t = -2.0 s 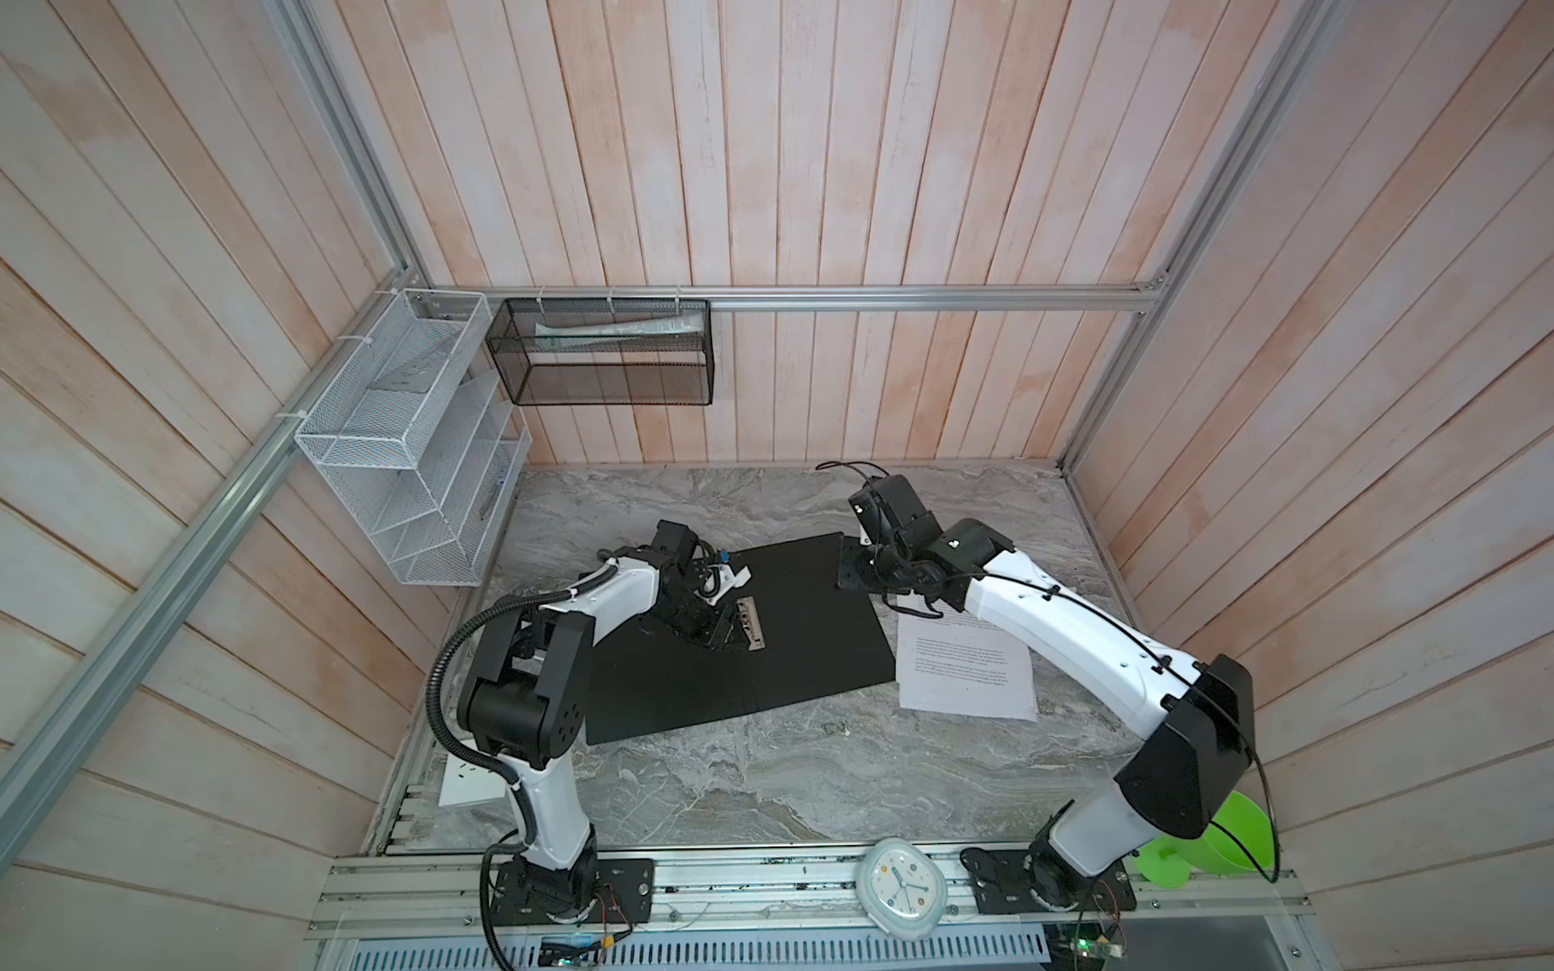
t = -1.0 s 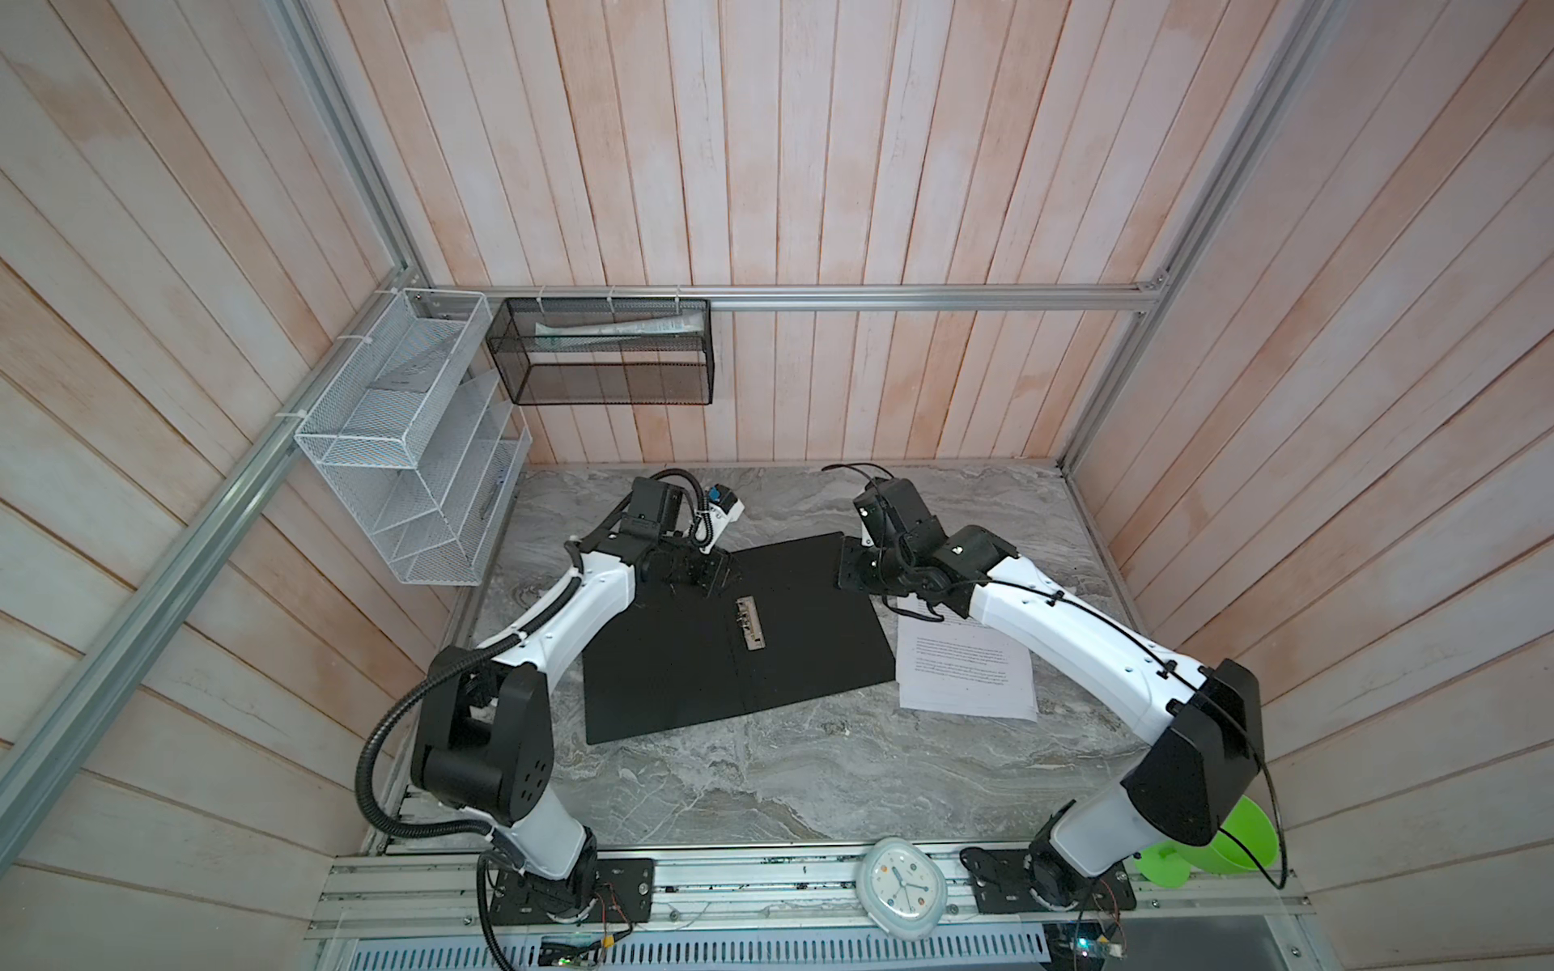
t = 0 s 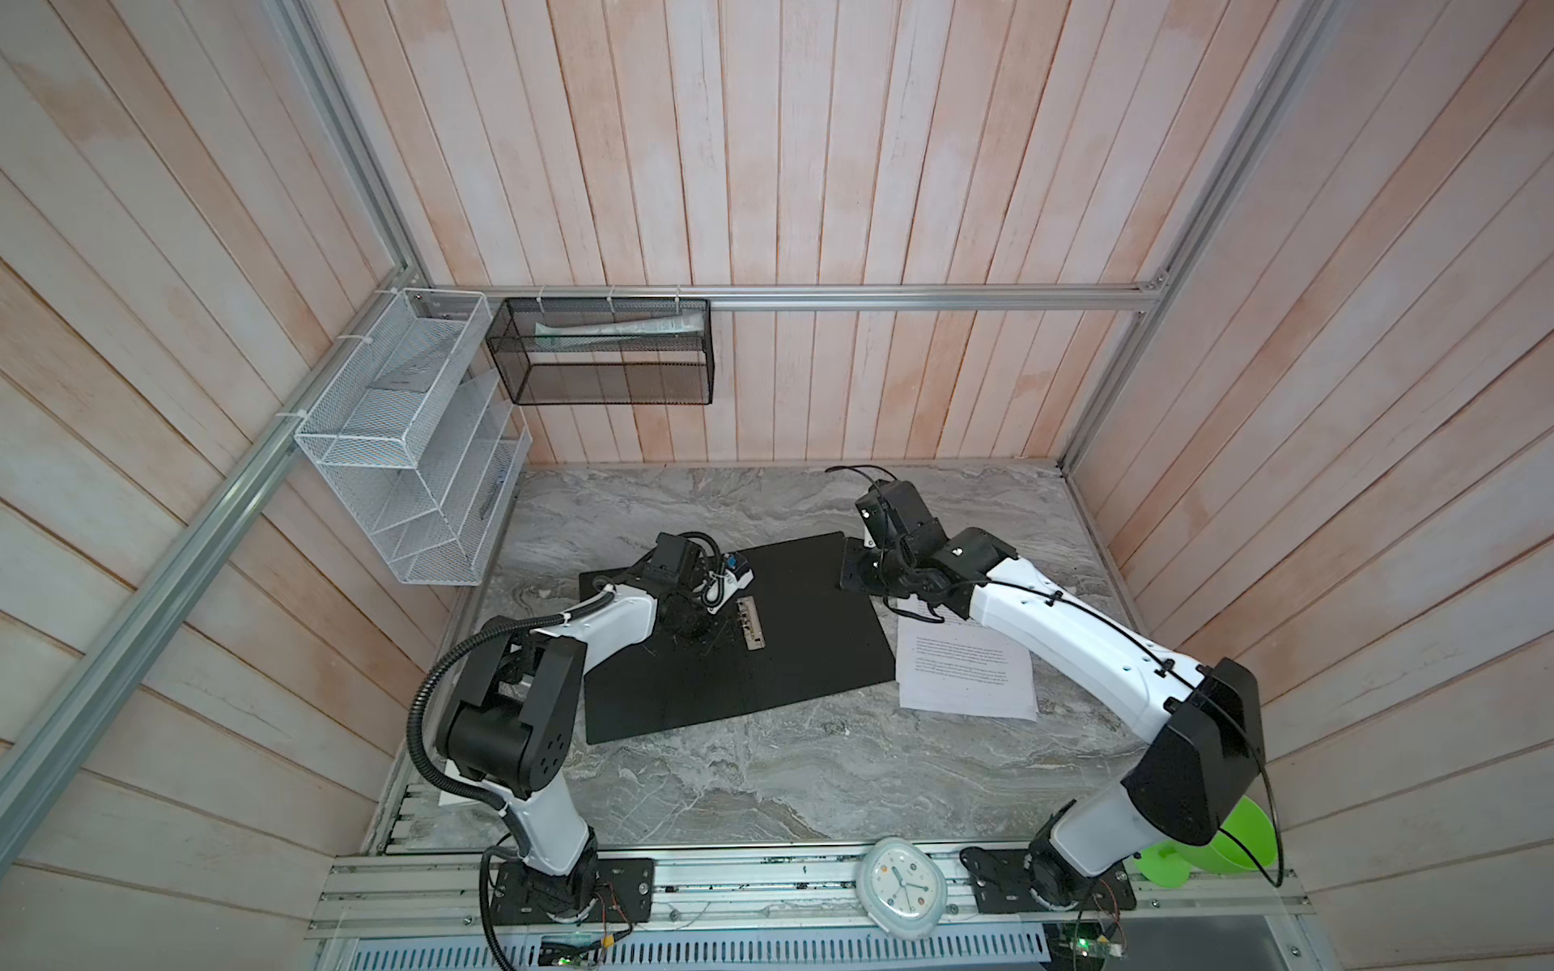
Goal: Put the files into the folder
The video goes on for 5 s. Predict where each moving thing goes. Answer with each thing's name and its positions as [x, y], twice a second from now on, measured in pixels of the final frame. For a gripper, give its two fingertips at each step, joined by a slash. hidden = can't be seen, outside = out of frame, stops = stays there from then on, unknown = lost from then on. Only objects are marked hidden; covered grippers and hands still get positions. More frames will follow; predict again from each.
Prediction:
robot's left gripper: [724, 625]/[737, 636] [725, 598]/[739, 607] [684, 579]/[699, 584] [680, 590]/[694, 593] [677, 590]/[690, 591] [677, 589]/[691, 591] [678, 589]/[692, 591] [678, 592]/[691, 593] [678, 592]/[691, 593] [675, 584]/[693, 586] [735, 561]/[757, 572]
robot's right gripper: [840, 568]/[843, 569] [841, 568]/[843, 569] [800, 601]/[802, 601] [743, 631]/[744, 632] [725, 615]/[726, 616] [749, 601]/[751, 601] [753, 635]/[755, 635] [731, 613]/[733, 614] [729, 586]/[731, 587] [735, 549]/[745, 551] [933, 553]/[962, 567]

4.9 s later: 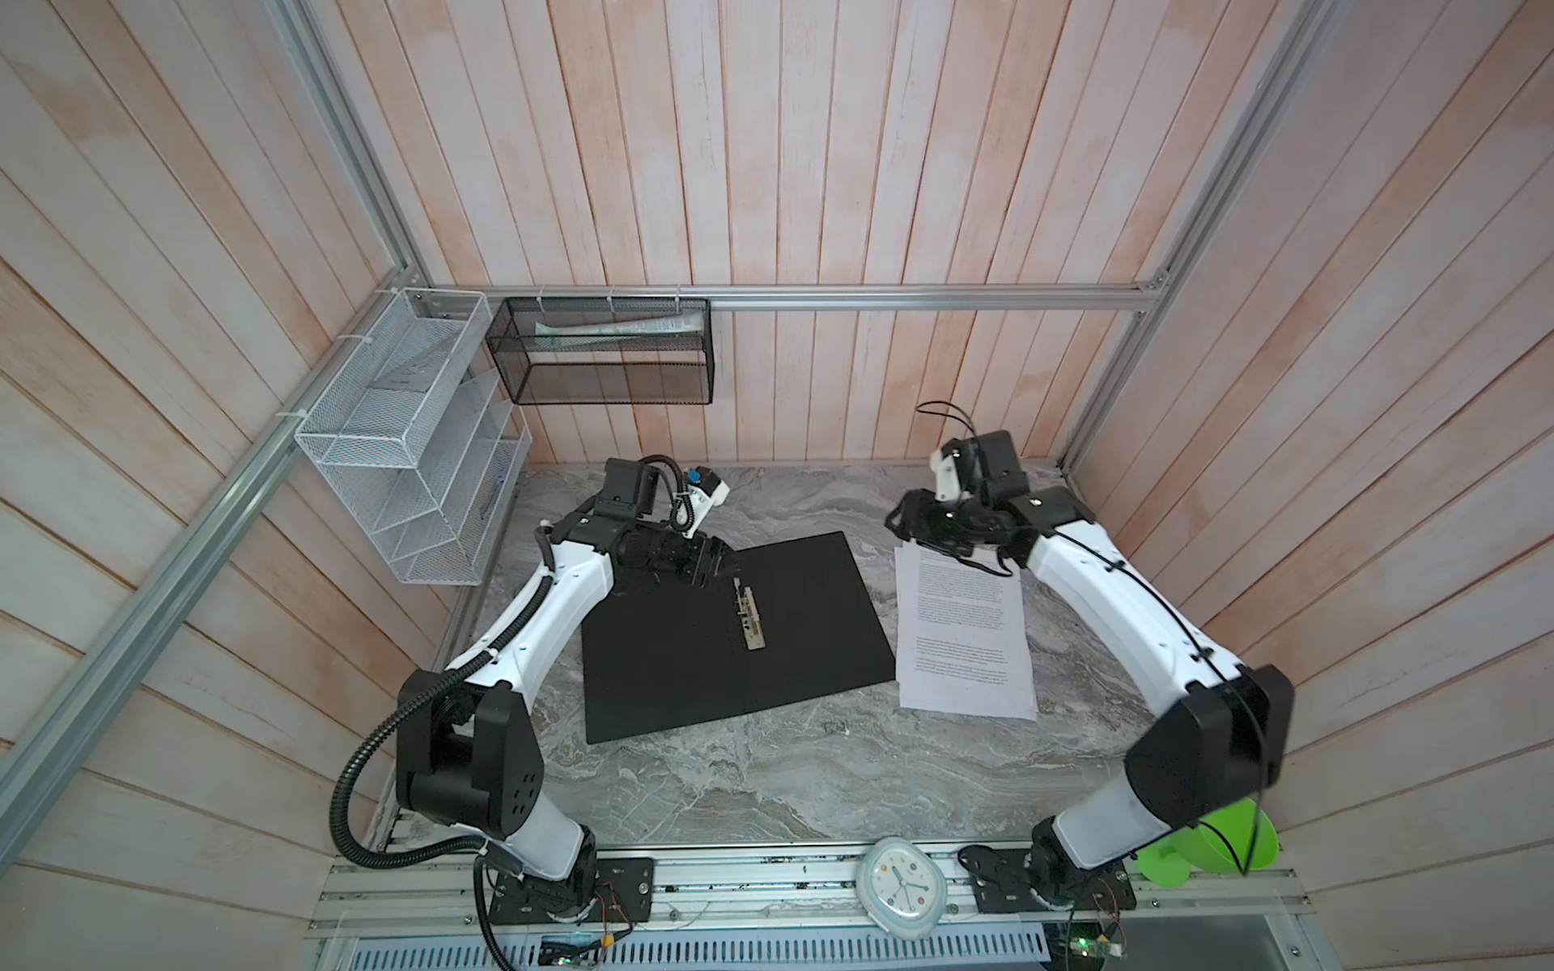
robot's left gripper: [721, 555]/[743, 565] [752, 576]/[773, 586] [754, 580]/[775, 590] [753, 584]/[774, 594] [753, 585]/[774, 595] [754, 585]/[775, 594] [754, 583]/[775, 592] [762, 584]/[782, 593] [856, 600]/[875, 613] [883, 584]/[902, 596] [886, 582]/[906, 592]
robot's right gripper: [887, 524]/[914, 534] [1020, 652]/[1051, 681] [1019, 666]/[1050, 695] [1010, 656]/[1038, 682] [998, 651]/[1023, 673] [1004, 661]/[1014, 669] [1005, 660]/[1005, 660] [998, 664]/[1023, 688] [969, 698]/[989, 728] [971, 703]/[983, 736] [987, 688]/[990, 720]

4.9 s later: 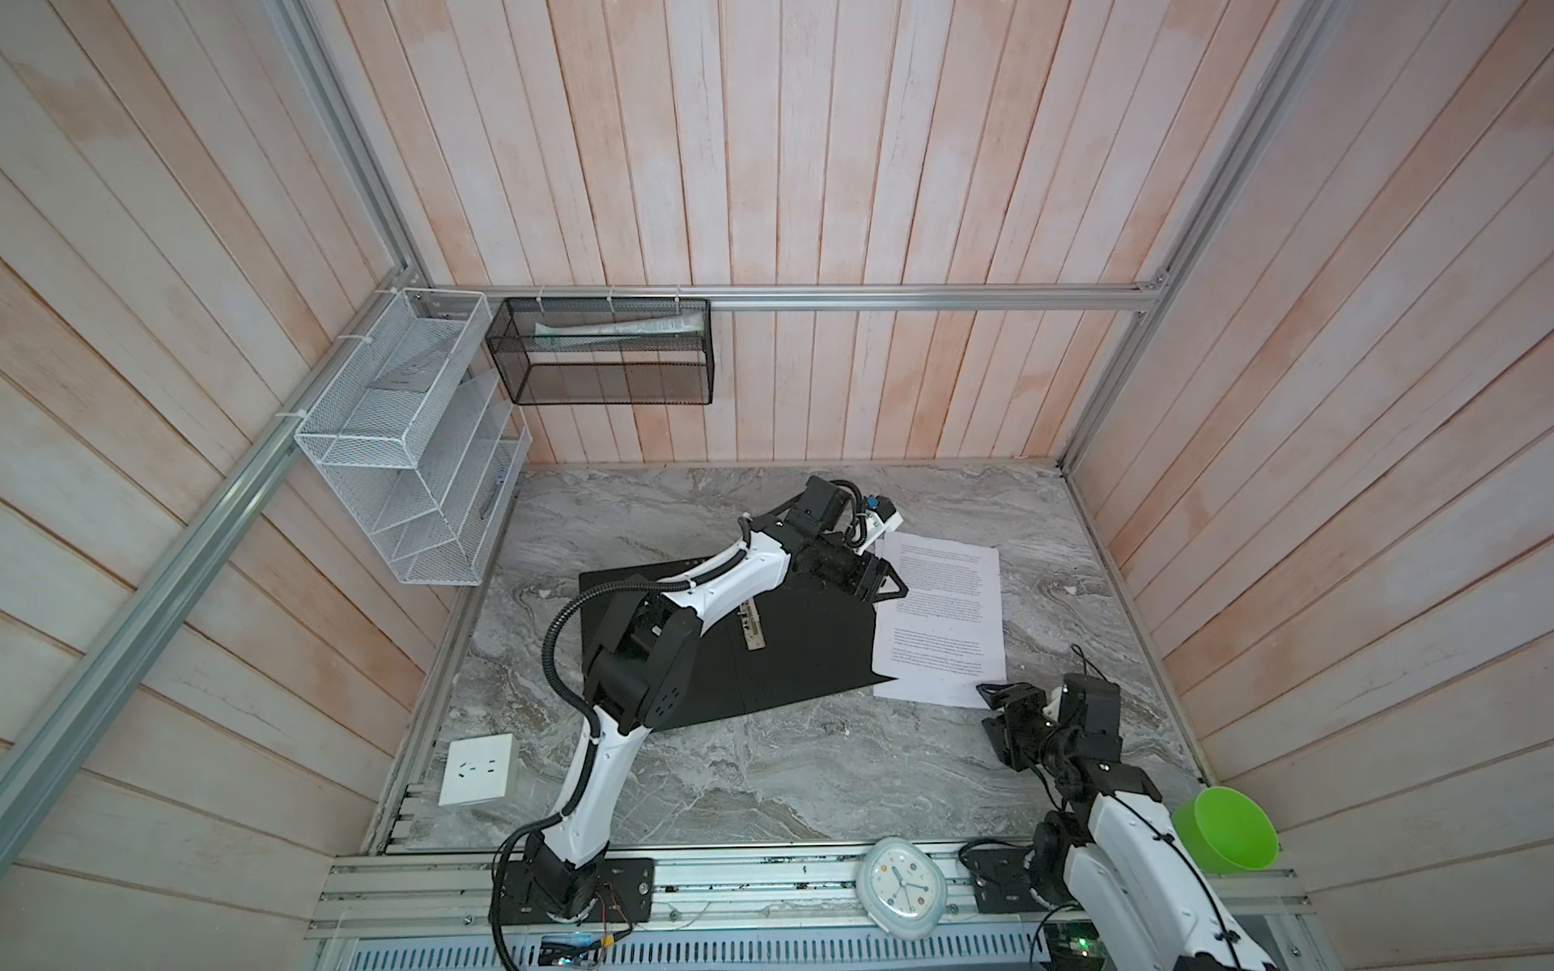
stack of printed white papers: [940, 621] [937, 619] [935, 614] [928, 604] [918, 595] stops
robot's left gripper: [886, 582]/[906, 593] [881, 587]/[901, 596] [869, 588]/[889, 596] [863, 588]/[883, 596] [852, 578]/[872, 585] [849, 569]/[869, 576] [852, 563]/[871, 570] [887, 581]/[906, 585] [888, 569]/[909, 572] [871, 600]/[892, 597] [875, 607]/[894, 604]
robot's right gripper: [982, 690]/[986, 722] [995, 679]/[997, 710] [989, 669]/[990, 699] [988, 652]/[991, 676] [985, 651]/[986, 652] [1005, 636]/[1005, 636] [1000, 633]/[1000, 633] [996, 634]/[1000, 644] [992, 635]/[997, 647] [986, 632]/[991, 644] [979, 627]/[984, 639]

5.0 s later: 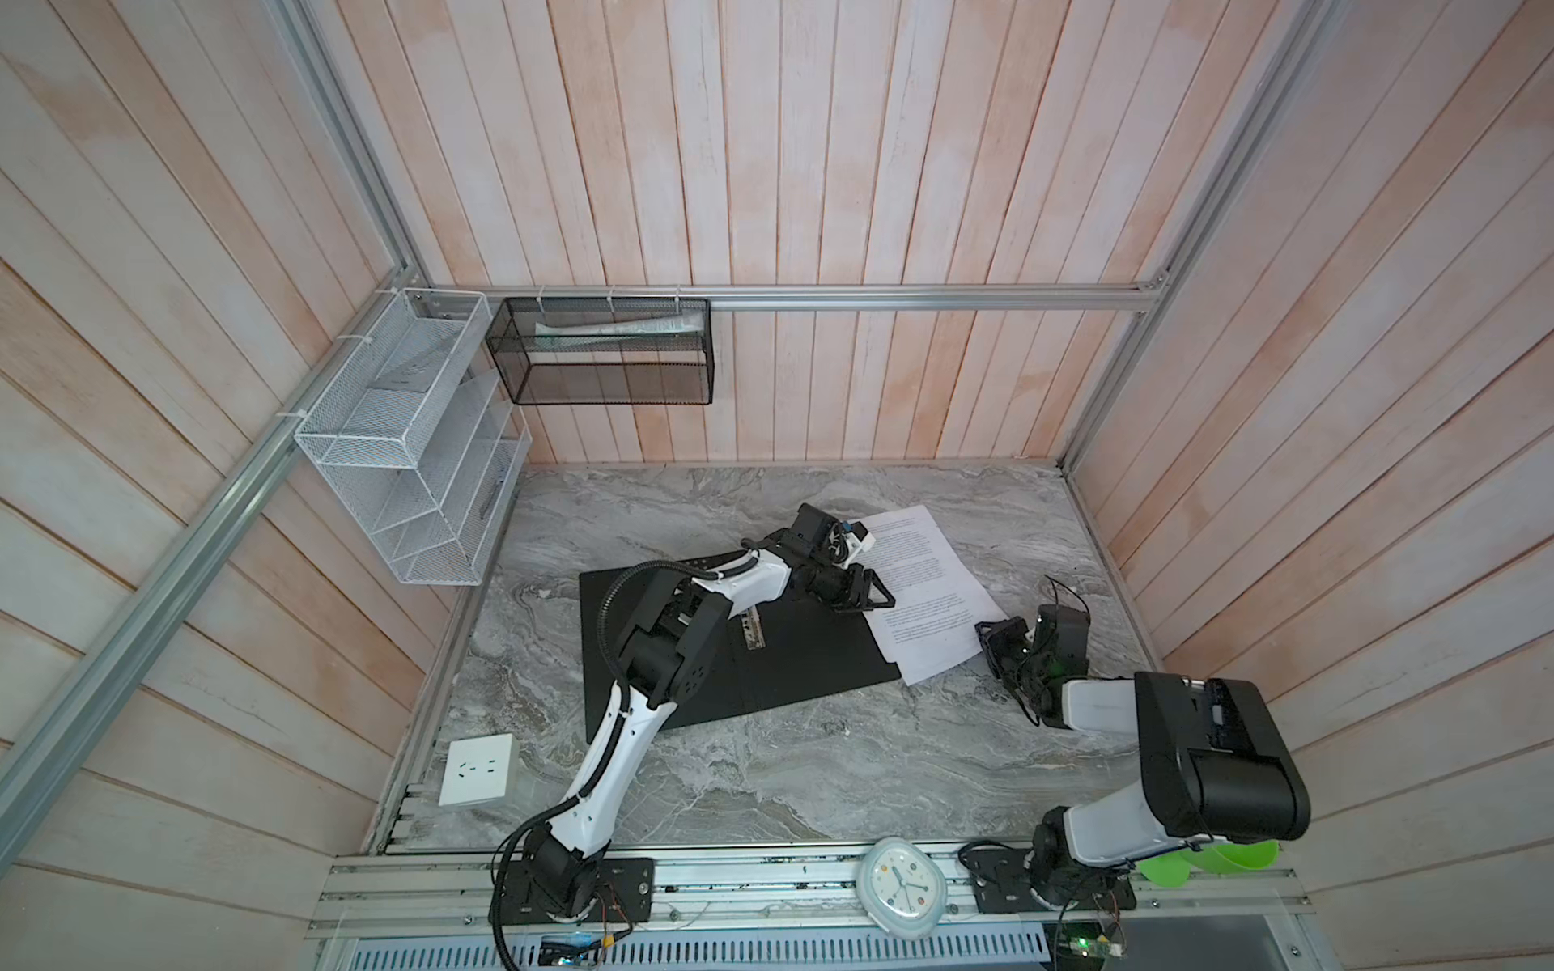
stack of printed white papers: [920, 592] [924, 589] [935, 570] [954, 548] [981, 517] [969, 512] [889, 559] [855, 602] [845, 625] [827, 621] [813, 617]
robot's left gripper: [875, 607]/[894, 604] [875, 611]/[894, 608] [839, 497]/[857, 498] [750, 499]/[768, 494] [725, 507]/[747, 499] [713, 512]/[736, 501] [683, 503]/[706, 489] stops
robot's right gripper: [979, 627]/[984, 639] [979, 624]/[979, 624] [999, 567]/[999, 567] [999, 552]/[999, 552] [1021, 489]/[1021, 489] [975, 454]/[975, 454] [915, 491]/[915, 491] [910, 613]/[910, 613] [914, 633]/[914, 633] [900, 629]/[900, 629] [865, 650]/[866, 651]

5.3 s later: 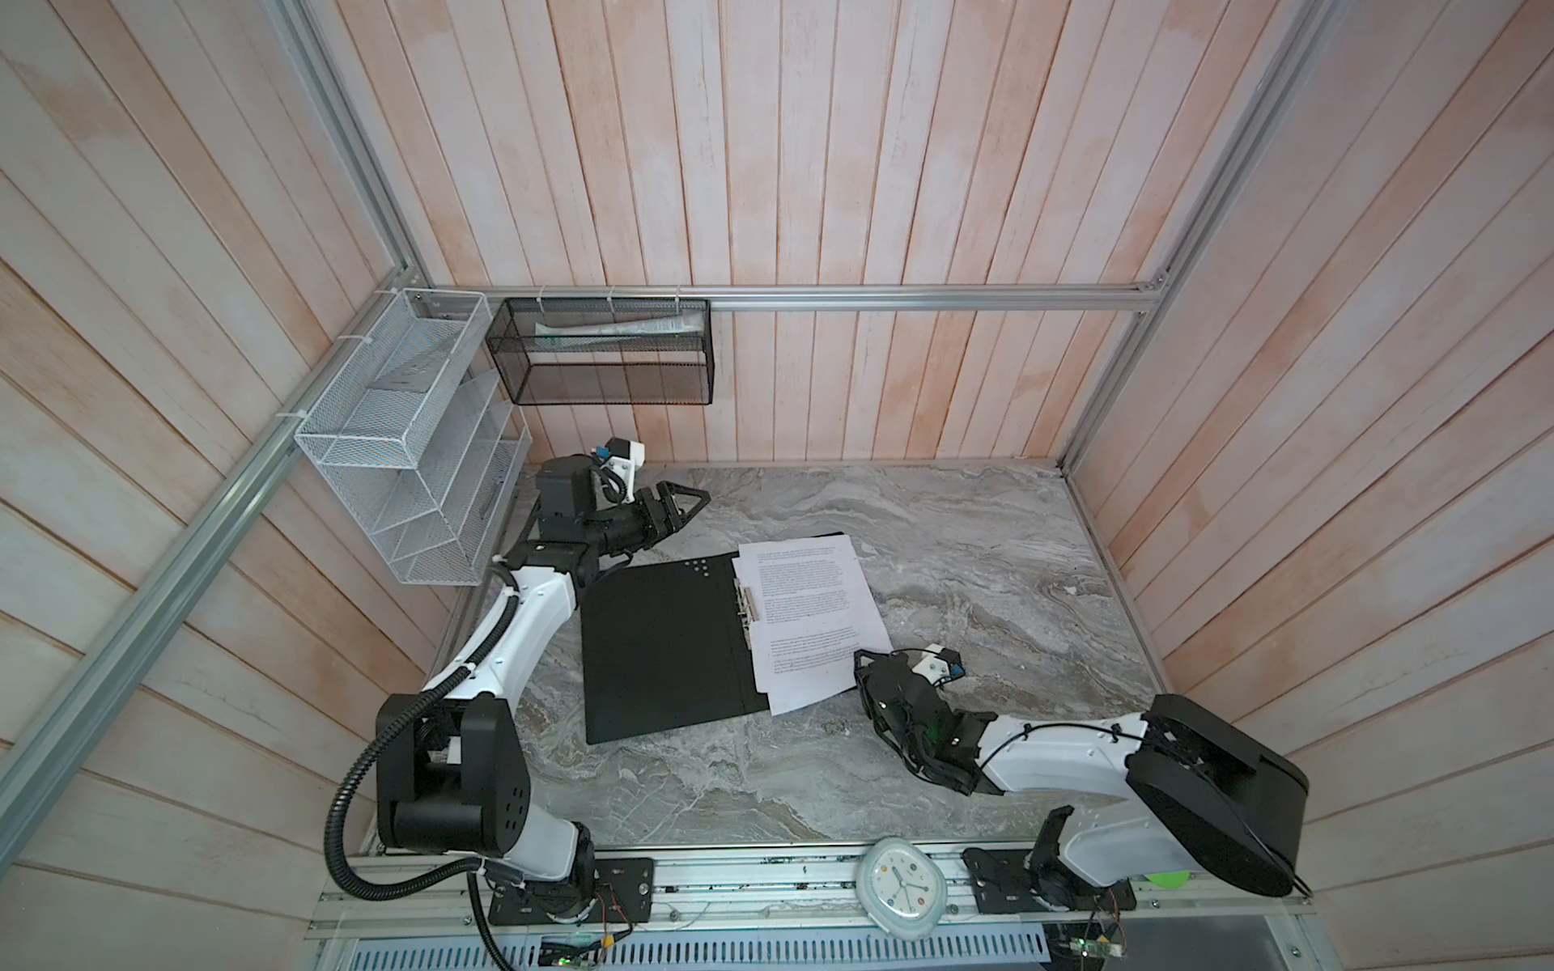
robot's left gripper: [685, 512]/[707, 497] [683, 497]/[709, 482] [697, 477]/[726, 473] [753, 499]/[779, 503] [766, 516]/[793, 528] [765, 524]/[791, 535] [768, 536]/[792, 545] [769, 544]/[791, 551] [759, 546]/[783, 554] [738, 498]/[769, 509] [708, 625]/[740, 622]
robot's right gripper: [859, 653]/[863, 667] [864, 657]/[873, 679] [873, 642]/[883, 657] [855, 657]/[859, 658] [859, 704]/[862, 705] [852, 744]/[854, 744] [841, 733]/[844, 733] [824, 713]/[827, 713] [818, 708]/[822, 708] [832, 645]/[838, 646] [885, 591]/[889, 593]

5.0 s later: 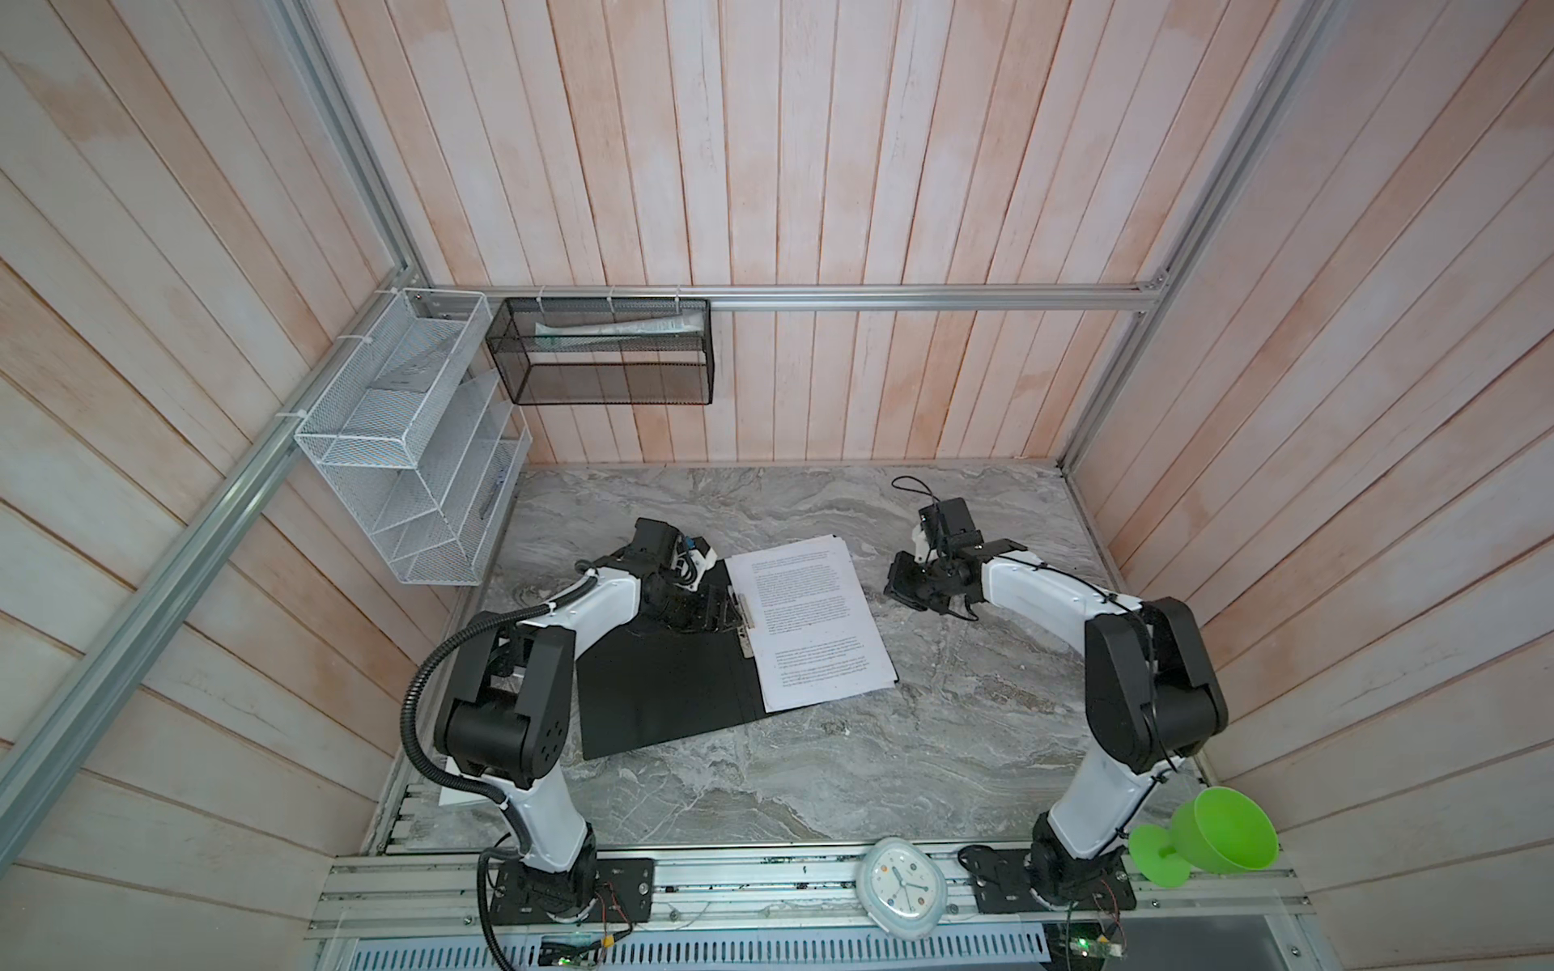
robot's left gripper: [708, 625]/[740, 622] [716, 615]/[743, 608] [718, 621]/[745, 614] [718, 617]/[744, 610] [714, 599]/[740, 593] [714, 613]/[740, 606] [722, 537]/[749, 537] [751, 534]/[777, 536] [760, 531]/[786, 535] [765, 539]/[791, 544] [765, 545]/[790, 550]
robot's right gripper: [885, 591]/[889, 593] [876, 588]/[880, 590] [857, 583]/[860, 584] [850, 588]/[856, 589] [868, 585]/[875, 587] [866, 662]/[874, 667] [858, 694]/[866, 698] [863, 722]/[871, 725] [864, 714]/[873, 716] [855, 702]/[863, 704] [848, 694]/[857, 695]

